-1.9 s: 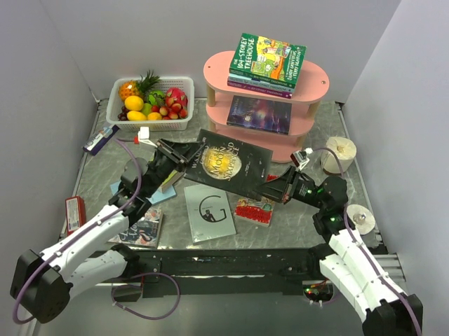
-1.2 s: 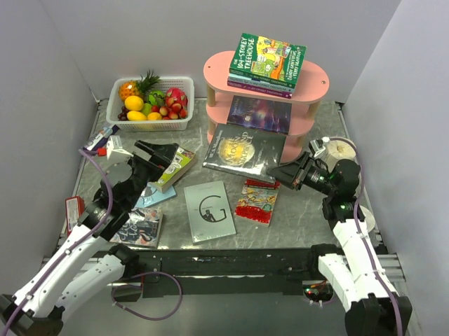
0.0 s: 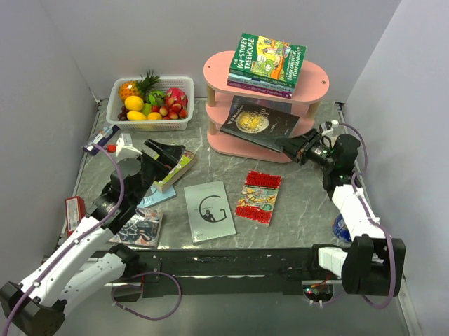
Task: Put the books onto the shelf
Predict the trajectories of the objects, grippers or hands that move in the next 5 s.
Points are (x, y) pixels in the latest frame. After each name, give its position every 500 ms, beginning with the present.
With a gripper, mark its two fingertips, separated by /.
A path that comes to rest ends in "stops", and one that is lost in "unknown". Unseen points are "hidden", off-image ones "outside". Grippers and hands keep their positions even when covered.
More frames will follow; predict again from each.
black book with golden moon: (260, 125) (262, 118) (264, 116) (264, 117) (264, 117) (264, 117) (263, 116) stops
robot's left gripper: (170, 159)/(182, 146) (172, 159)/(185, 146) (175, 161)/(189, 148) (179, 164)/(194, 152) (182, 164)/(196, 152) (182, 164)/(196, 153) (182, 164)/(196, 153) (182, 163)/(197, 152) (199, 135)/(207, 129) (211, 114)/(215, 111) (217, 110)/(221, 107)
robot's right gripper: (277, 141)/(277, 143) (279, 130)/(279, 132) (280, 123)/(282, 132) (287, 128)/(293, 137) (280, 140)/(287, 145) (276, 144)/(283, 150) (278, 138)/(283, 143) (280, 128)/(285, 133) (289, 144)/(289, 144) (292, 138)/(292, 138) (294, 130)/(296, 132)

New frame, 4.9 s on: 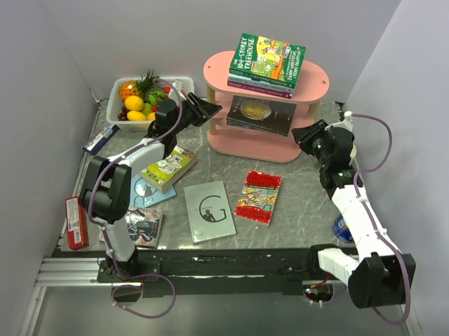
robot's left gripper: (217, 110)/(221, 107) (225, 107)/(229, 103) (225, 112)/(229, 108) (225, 112)/(229, 109) (226, 112)/(230, 109) (227, 114)/(230, 112) (227, 115)/(229, 113) (227, 116)/(229, 115) stops
robot's right gripper: (294, 130)/(297, 132) (289, 127)/(291, 129) (288, 124)/(291, 127) (291, 123)/(295, 127) (285, 128)/(290, 132) (284, 126)/(288, 129) (285, 124)/(288, 127) (286, 122)/(289, 125) (287, 122)/(291, 124) (289, 121)/(294, 125) (288, 122)/(294, 127)

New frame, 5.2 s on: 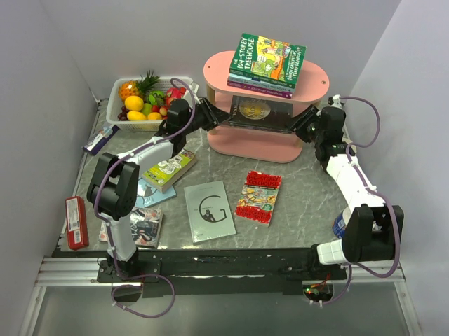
robot's left gripper: (229, 118)/(232, 116) (229, 118)/(232, 116) (229, 117)/(231, 115) (228, 116)/(230, 114) (215, 112)/(220, 108) (215, 110)/(219, 107) (215, 120)/(218, 118) (223, 125)/(224, 124) (225, 124)/(226, 123) (227, 120)/(228, 119) (227, 116)/(228, 115)
robot's right gripper: (287, 121)/(293, 126) (286, 121)/(291, 126) (283, 121)/(289, 126) (279, 122)/(285, 128) (275, 126)/(282, 132) (280, 124)/(288, 131) (280, 126)/(287, 132) (279, 127)/(285, 132) stops

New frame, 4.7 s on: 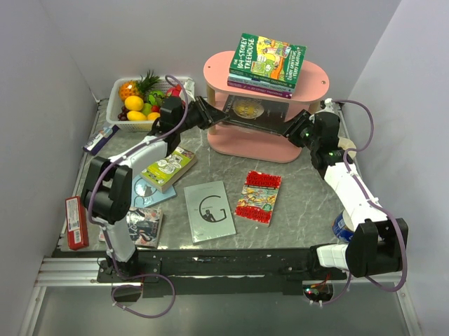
robot's left gripper: (227, 116)/(228, 115) (225, 114)/(226, 113) (217, 106)/(219, 105) (218, 111)/(220, 109) (220, 110)/(222, 109) (223, 109)/(224, 108) (224, 108)/(225, 106) (222, 108)/(225, 106) (186, 99)/(190, 95) (182, 197)/(193, 190) (184, 214)/(195, 208)
robot's right gripper: (278, 126)/(283, 131) (278, 126)/(283, 130) (277, 126)/(283, 130) (277, 126)/(282, 130) (277, 125)/(282, 129) (277, 125)/(282, 129) (278, 124)/(283, 128) (278, 123)/(283, 128) (283, 132)/(290, 136) (233, 205)/(242, 205) (229, 205)/(240, 205)

